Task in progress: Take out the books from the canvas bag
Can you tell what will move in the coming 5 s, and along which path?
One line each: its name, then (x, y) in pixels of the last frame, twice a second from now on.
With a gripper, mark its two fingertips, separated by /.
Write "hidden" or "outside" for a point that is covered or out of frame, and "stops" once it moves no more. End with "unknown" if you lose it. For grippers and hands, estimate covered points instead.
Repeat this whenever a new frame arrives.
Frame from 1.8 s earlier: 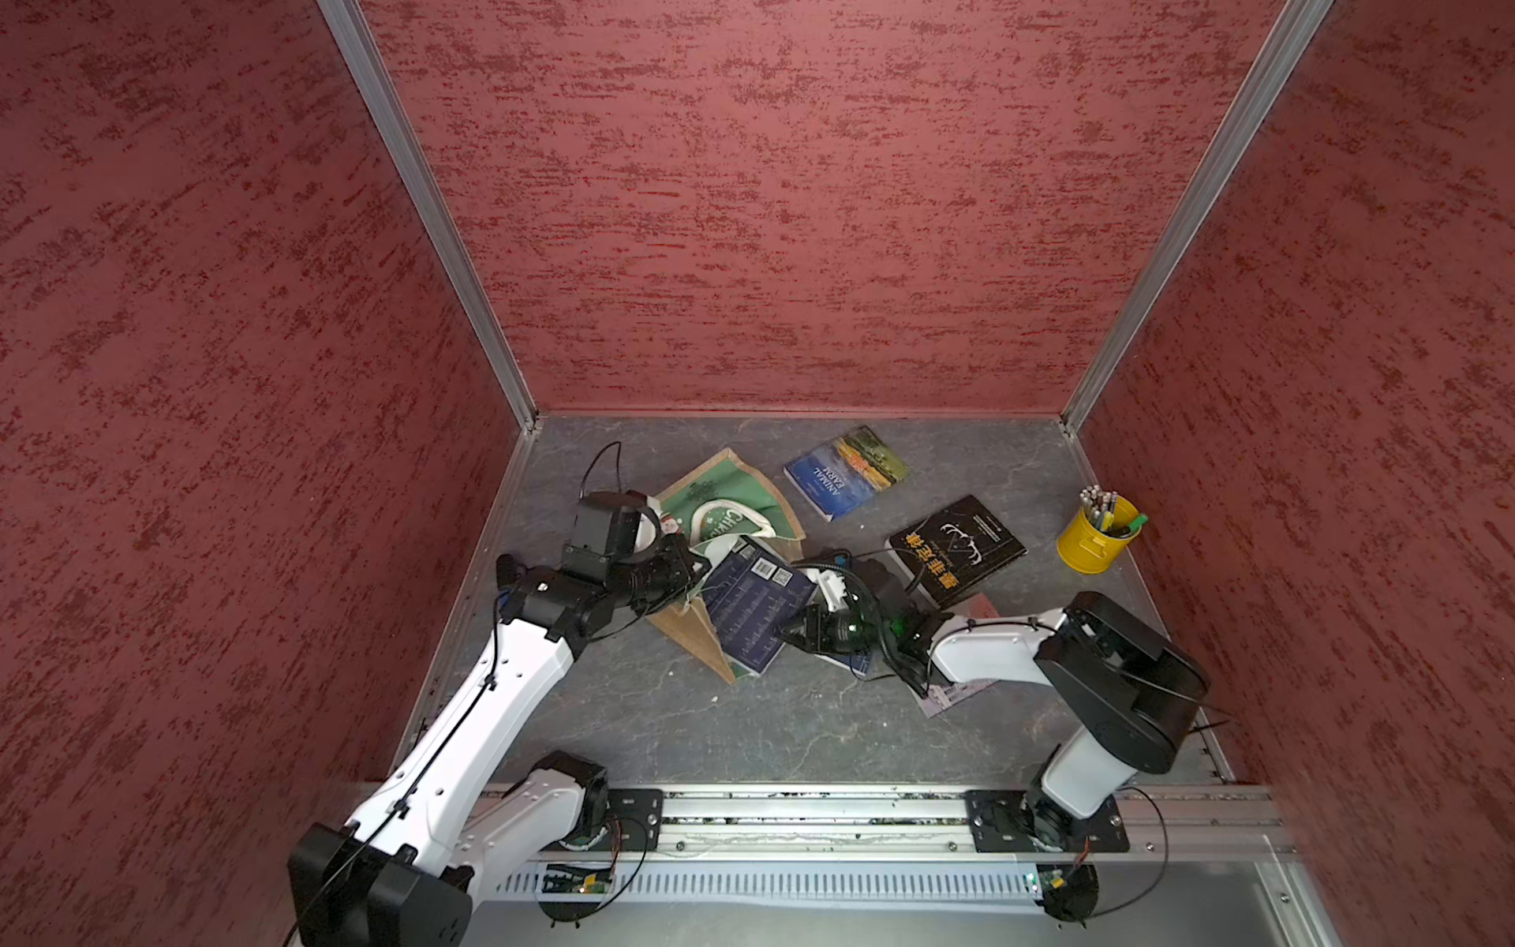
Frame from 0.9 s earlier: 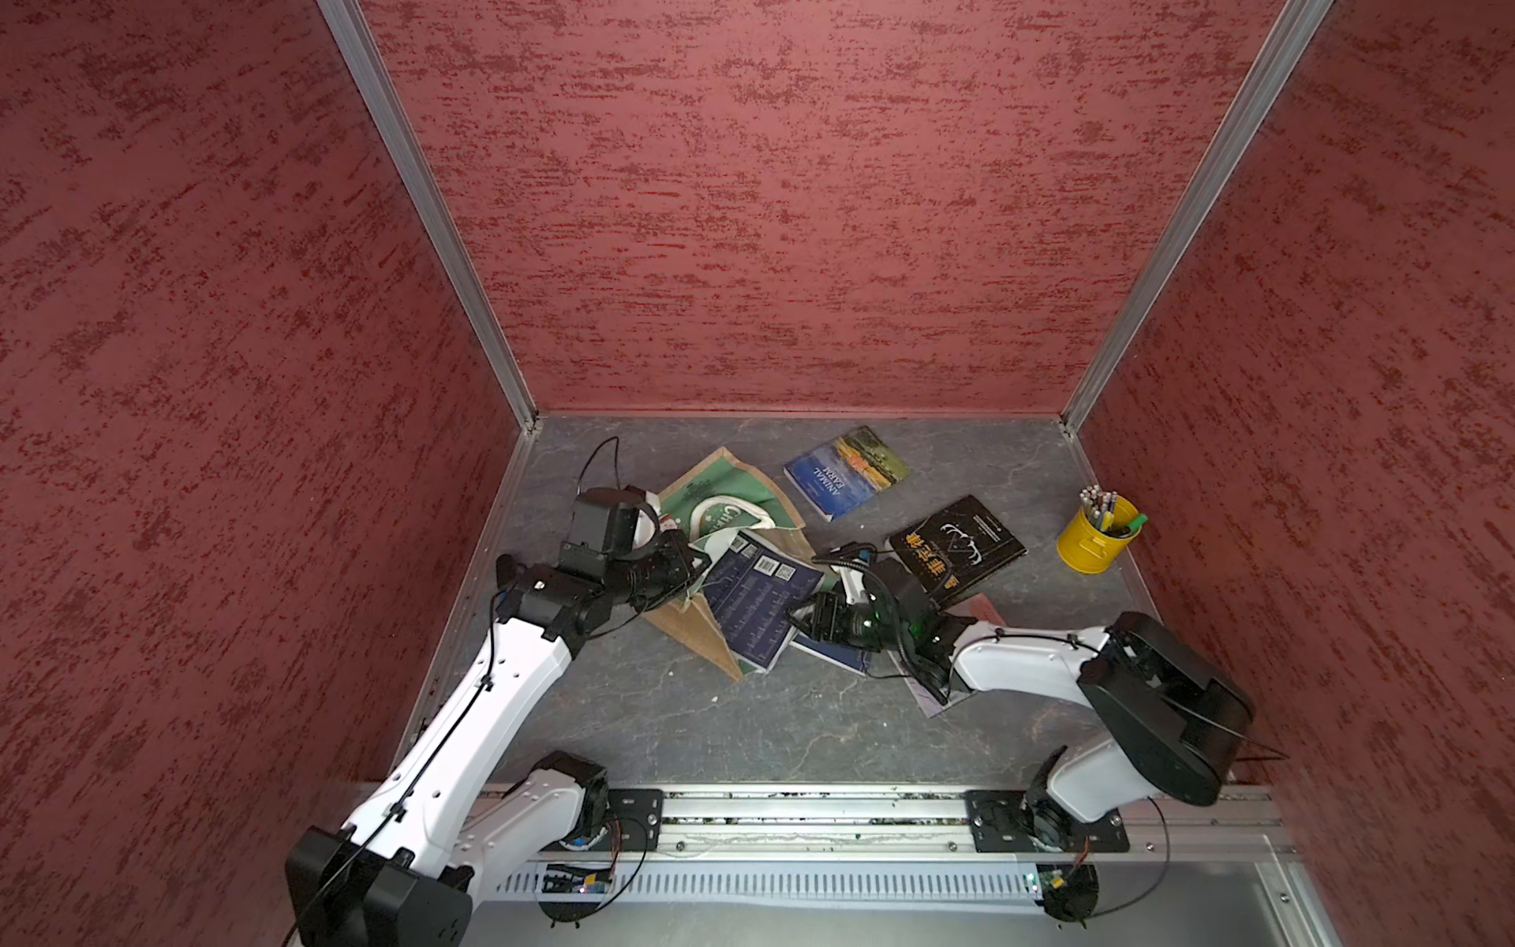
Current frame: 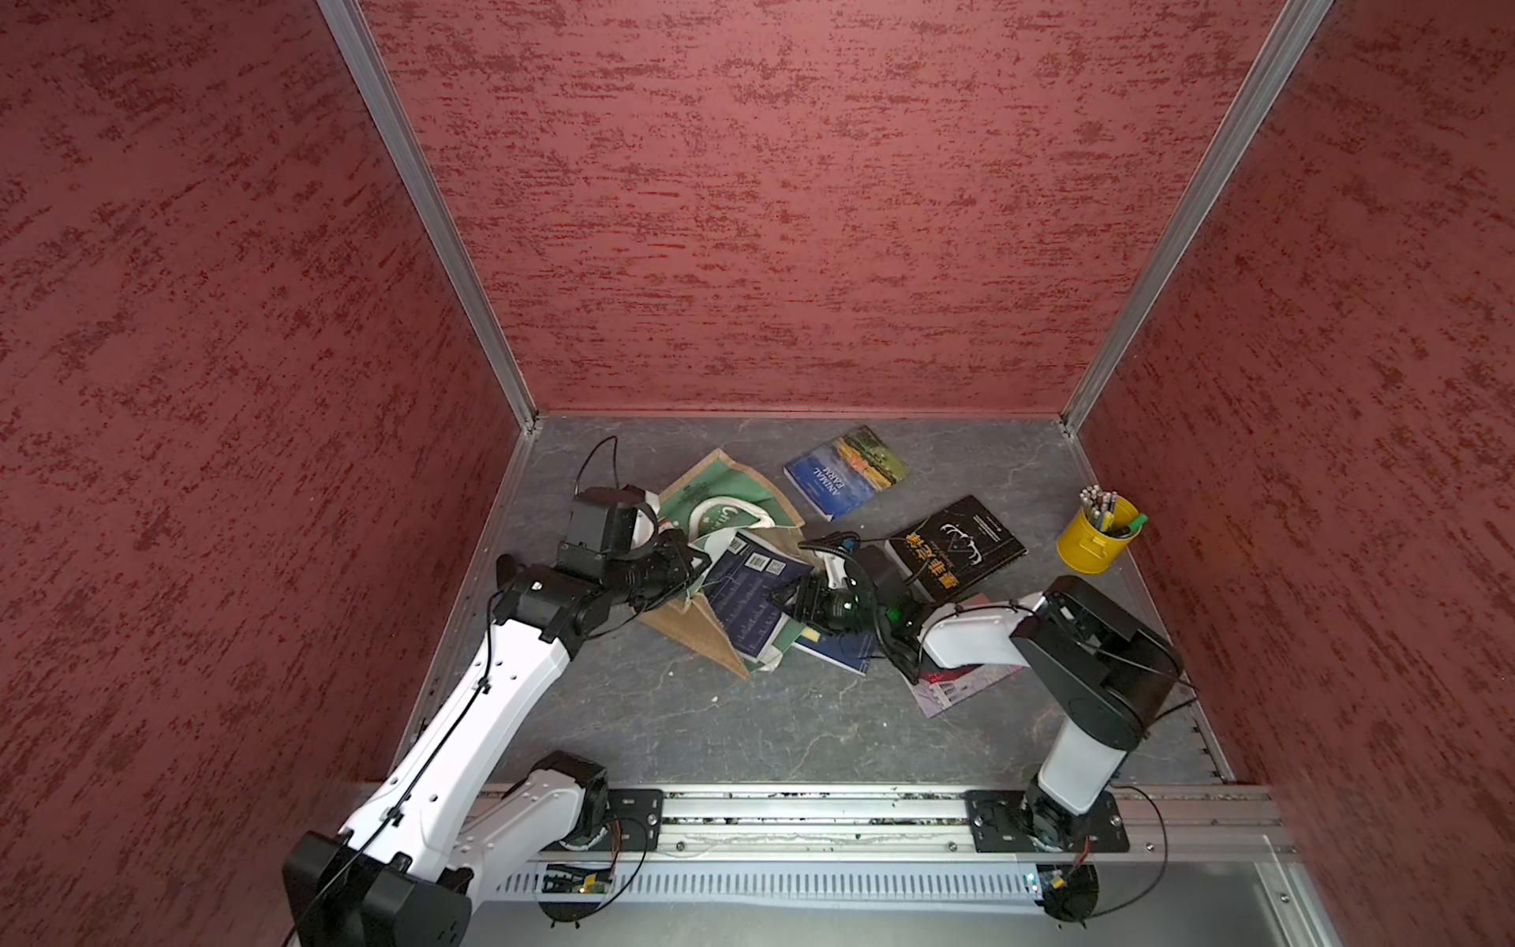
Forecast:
tan canvas bag with green trim: (722, 552) (722, 554) (726, 550) (698, 542) (660, 527) (623, 495) (617, 494) (580, 491) (603, 473) (667, 481) (695, 514)
dark purple-blue book with yellow label: (753, 594) (748, 587) (767, 577) (825, 542) (871, 497) (840, 447) hidden (739, 526) (752, 524) (762, 533) hidden
navy book with yellow label: hidden hidden (731, 571) (708, 556) (674, 534) (636, 502) (634, 501) (597, 494) (617, 481) (684, 497) (718, 532)
robot's left gripper: (708, 562)/(709, 562) (709, 559)/(710, 559) (705, 545)/(706, 544) (686, 530)/(687, 530) (618, 508)/(619, 507) (584, 471)/(585, 470) (573, 471)/(574, 469) (537, 463)/(538, 462) (548, 459)/(549, 457) (642, 459)/(644, 458) (663, 495)/(664, 494)
robot's right gripper: (768, 595)/(785, 605) (775, 590)/(776, 591) (791, 577)/(792, 578) (858, 546)/(860, 546) (890, 502)/(893, 504) (849, 454)/(853, 454) (820, 466)/(823, 465) (744, 543)/(764, 528) (756, 503)/(788, 497) (705, 531)/(733, 526) (730, 578)/(755, 578)

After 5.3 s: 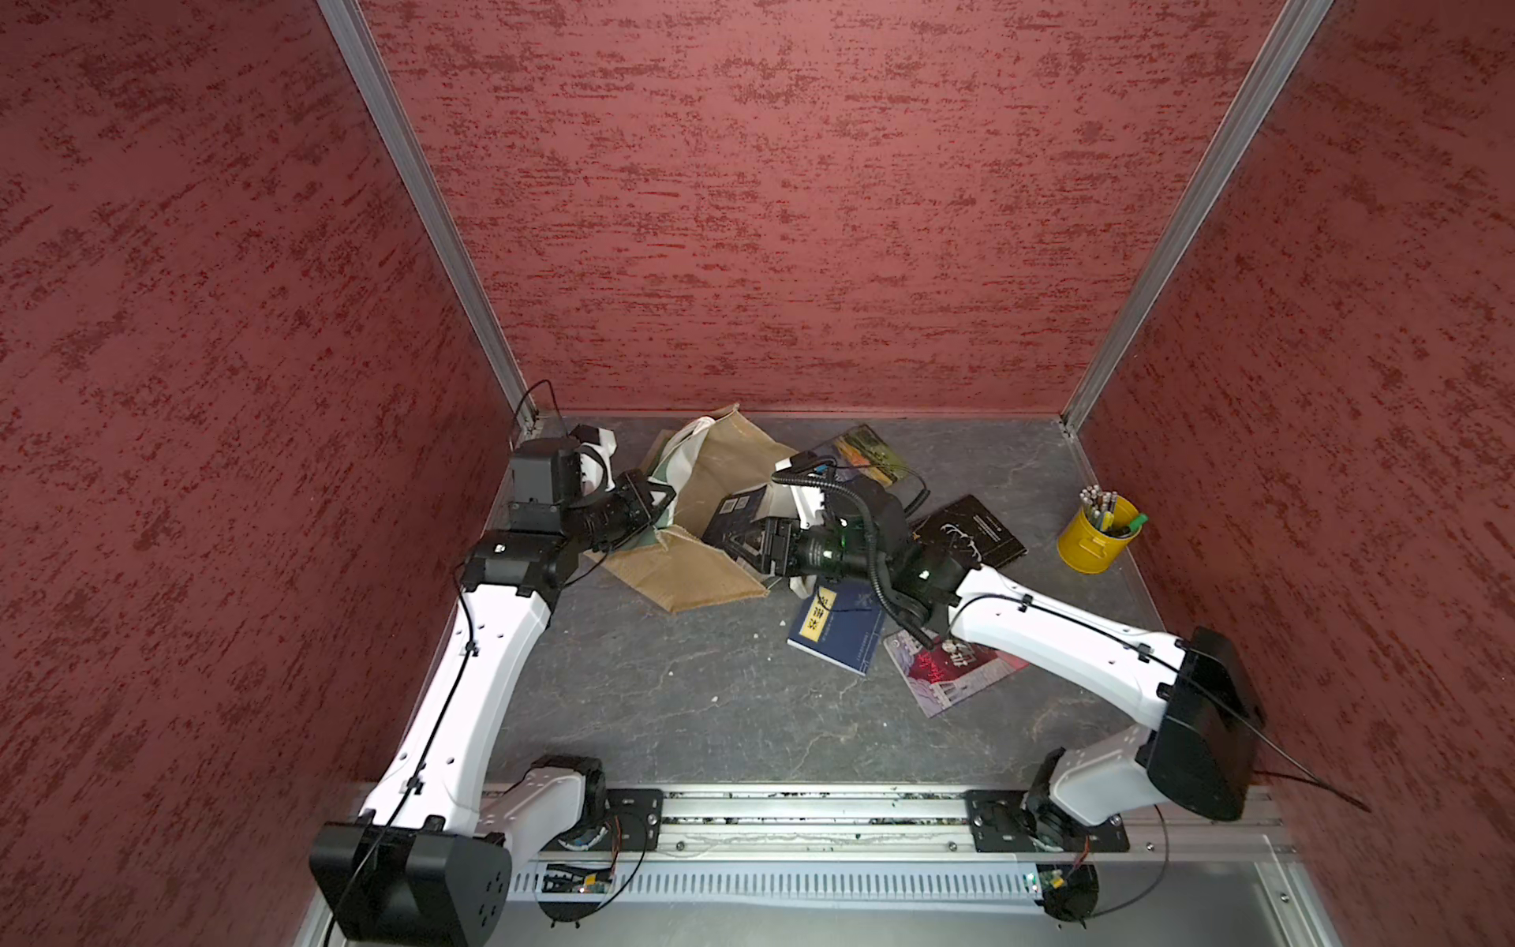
tan canvas bag with green trim: (698, 511) (706, 517) (715, 526) (722, 530) (724, 533) (737, 534) (754, 539) (755, 556) (750, 561) (750, 563) (650, 525)
navy book with yellow label: (727, 528) (737, 534) (746, 542) (748, 549) (748, 552) (753, 553) (766, 563) (786, 542) (807, 490) (909, 438) (877, 542)
robot's left gripper: (671, 494)/(672, 493) (684, 496)/(685, 495) (699, 505)/(700, 504) (726, 517)/(727, 516) (724, 516)/(725, 516) (718, 523)/(719, 523) (696, 539)/(697, 539) (697, 552)/(699, 551) (697, 552)/(699, 552) (675, 550)/(676, 550) (576, 478)/(577, 477)
robot's right gripper: (726, 536)/(746, 537) (721, 530)/(741, 536) (746, 543)/(773, 559) (739, 559)/(757, 575) (709, 547)/(719, 560) (724, 563)/(725, 564) (758, 561)/(760, 561) (772, 553)/(775, 553) (801, 513)/(804, 513) (898, 441)/(900, 442) (864, 553)/(867, 555)

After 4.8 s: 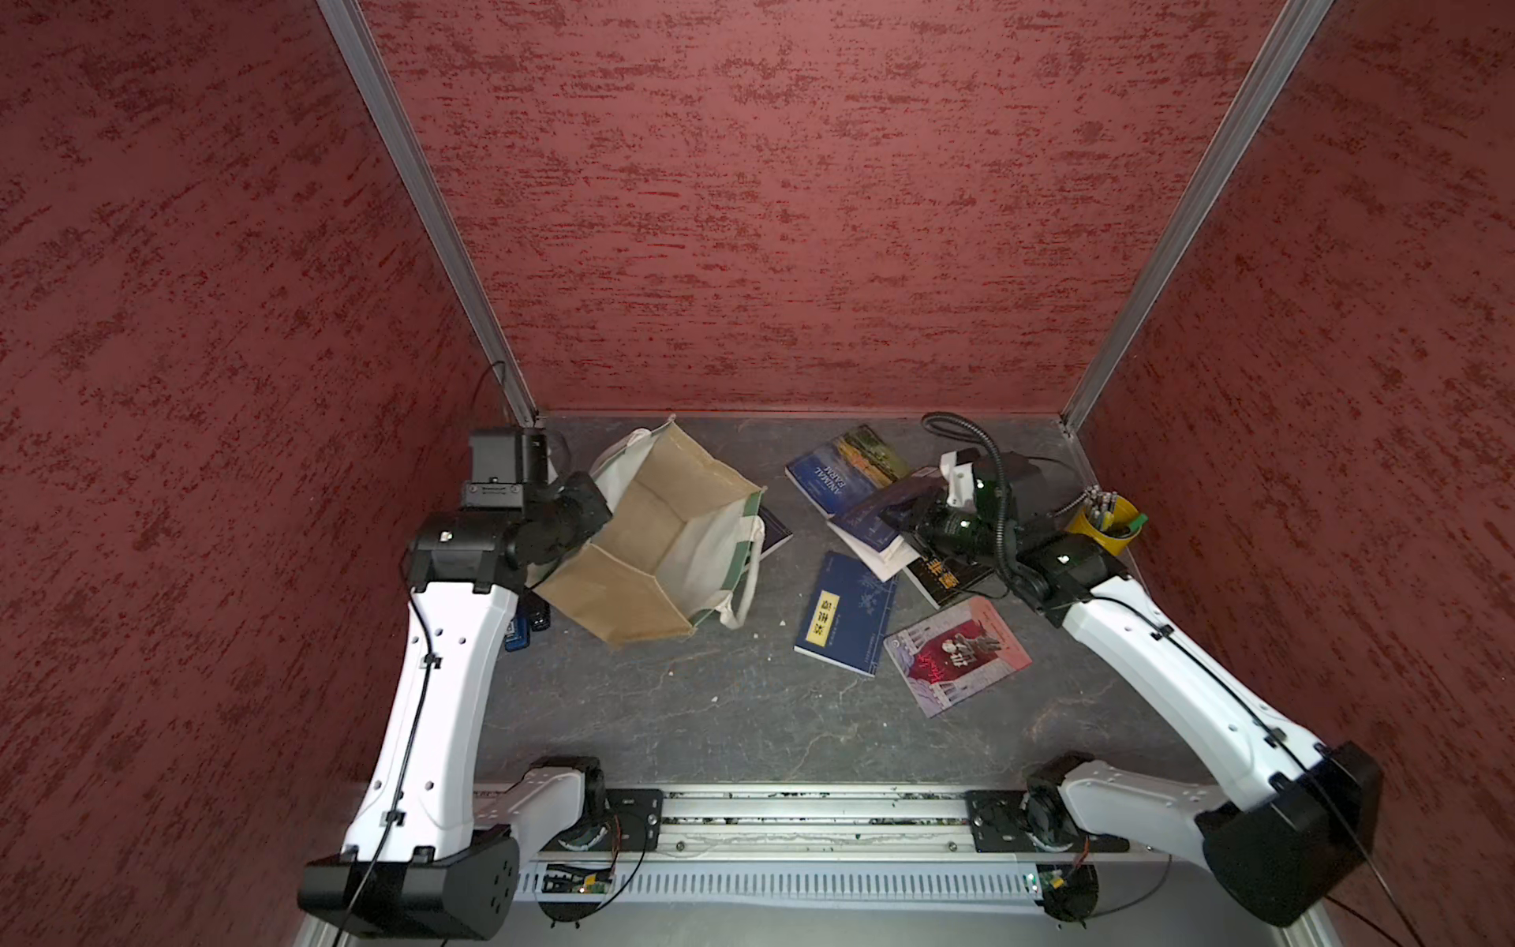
tan canvas bag with green trim: (656, 535) (637, 506) (616, 492) (615, 490) (649, 485) (675, 491) (675, 498) (675, 497) (675, 500) (663, 507) (637, 454)
navy book with yellow label: (888, 521) (857, 584) (839, 628) (836, 638) (833, 637) (833, 637) (833, 637) (828, 639) (798, 659) (751, 690) (736, 698)
robot's left gripper: (597, 508)/(599, 507) (585, 476)/(587, 474) (557, 478)/(558, 477) (548, 474)/(549, 472) (601, 473)/(602, 472) (612, 474)/(614, 473) (615, 477)/(616, 476) (614, 477)/(616, 476) (613, 479)/(615, 478) (612, 487)/(613, 486) (572, 427)/(573, 426)
robot's right gripper: (879, 514)/(881, 516) (878, 574)/(881, 575) (827, 649)/(848, 640) (732, 579)/(770, 571) (848, 579)/(877, 592) (839, 606)/(860, 616) (842, 606)/(866, 616) (835, 603)/(861, 610) (814, 628)/(829, 632) (761, 664)/(775, 666) (764, 625)/(786, 631)

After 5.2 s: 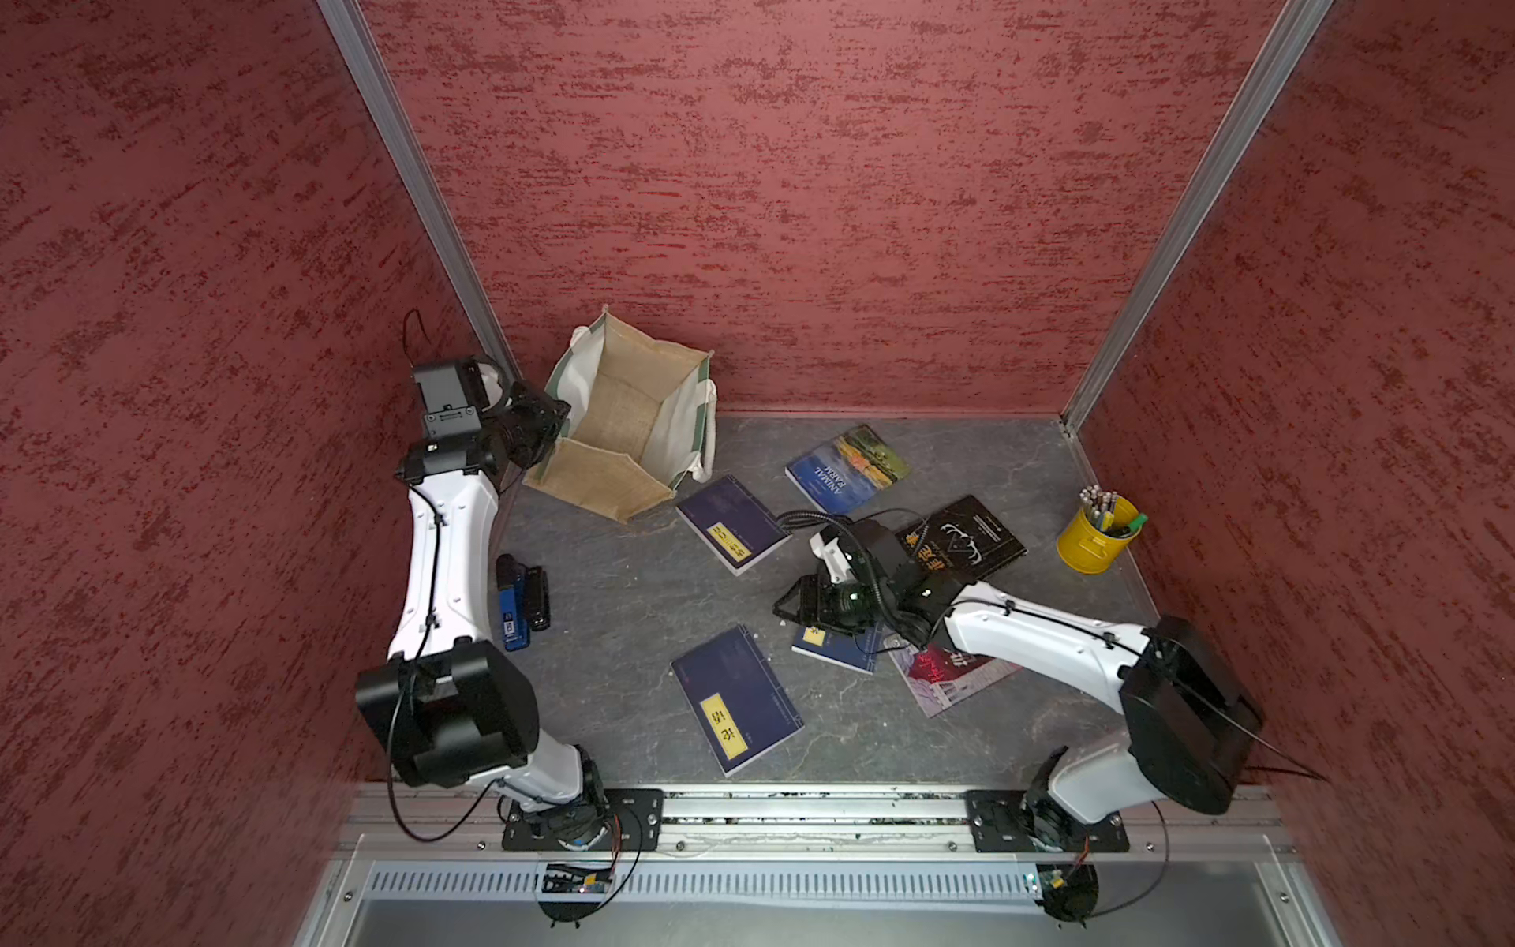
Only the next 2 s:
tan canvas bag with green trim: (625, 417) (598, 431) (587, 427) stops
robot's left gripper: (567, 408)/(567, 407) (529, 418)/(541, 372) (502, 399)/(550, 359) (576, 563)/(628, 544) (593, 546)/(643, 539)
robot's right gripper: (774, 611)/(798, 617) (795, 602)/(820, 609) (837, 558)/(883, 574) (971, 529)/(1025, 550) (1013, 557)/(1071, 579)

